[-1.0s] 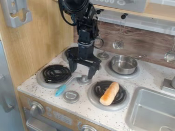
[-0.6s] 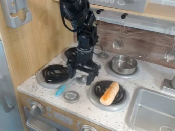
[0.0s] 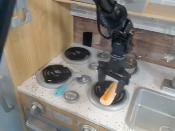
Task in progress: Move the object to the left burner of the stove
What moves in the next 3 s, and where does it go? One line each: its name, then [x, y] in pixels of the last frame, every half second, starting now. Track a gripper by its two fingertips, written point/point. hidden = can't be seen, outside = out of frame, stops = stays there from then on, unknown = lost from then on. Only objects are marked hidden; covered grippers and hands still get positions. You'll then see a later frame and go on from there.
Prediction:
toy bread roll: [110, 94] [110, 94] [109, 92] [84, 75] [61, 68] [59, 69] [58, 71]
black robot gripper: [101, 83]/[117, 94] [98, 96]/[115, 105] [101, 96]/[114, 102] [76, 79]/[89, 85] [54, 72]/[66, 78] [51, 74]/[65, 79] [49, 75]/[63, 80]

